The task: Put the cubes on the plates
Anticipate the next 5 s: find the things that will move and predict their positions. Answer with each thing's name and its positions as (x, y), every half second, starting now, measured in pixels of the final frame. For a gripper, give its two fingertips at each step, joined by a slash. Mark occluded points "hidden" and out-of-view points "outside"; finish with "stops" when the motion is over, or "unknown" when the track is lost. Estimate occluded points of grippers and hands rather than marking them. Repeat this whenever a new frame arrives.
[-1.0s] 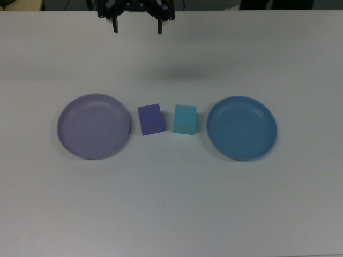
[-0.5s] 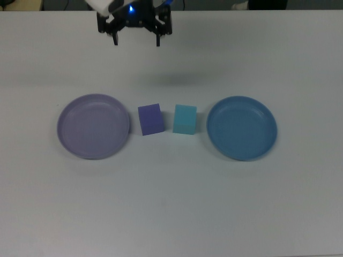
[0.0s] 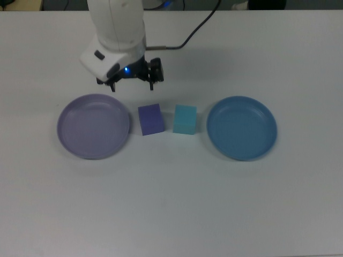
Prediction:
purple cube: (151, 119) (151, 119) (151, 119) (152, 119) (140, 119) (110, 119) (95, 123) (97, 127) stops
gripper: (115, 89)/(150, 87) (130, 103)/(162, 100) (136, 116)/(166, 113) (142, 117)/(163, 114) (132, 115)/(153, 115) (97, 111)/(117, 113) (84, 110)/(112, 118) (102, 113)/(134, 120) (152, 115)/(184, 116) (166, 112)/(197, 112) (167, 112)/(199, 112)

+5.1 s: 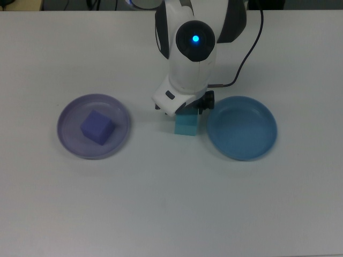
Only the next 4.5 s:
light blue cube: (186, 120) (186, 121) (196, 117) (219, 110) (236, 120) (229, 126) stops
gripper: (168, 112)/(199, 112) (175, 113)/(205, 113) (175, 115)/(194, 117) (212, 100)/(233, 99) (222, 110)/(247, 109) (205, 75)/(240, 77) (128, 26)/(166, 34) (123, 21)/(161, 28) (115, 20)/(154, 24) (116, 19)/(156, 22)

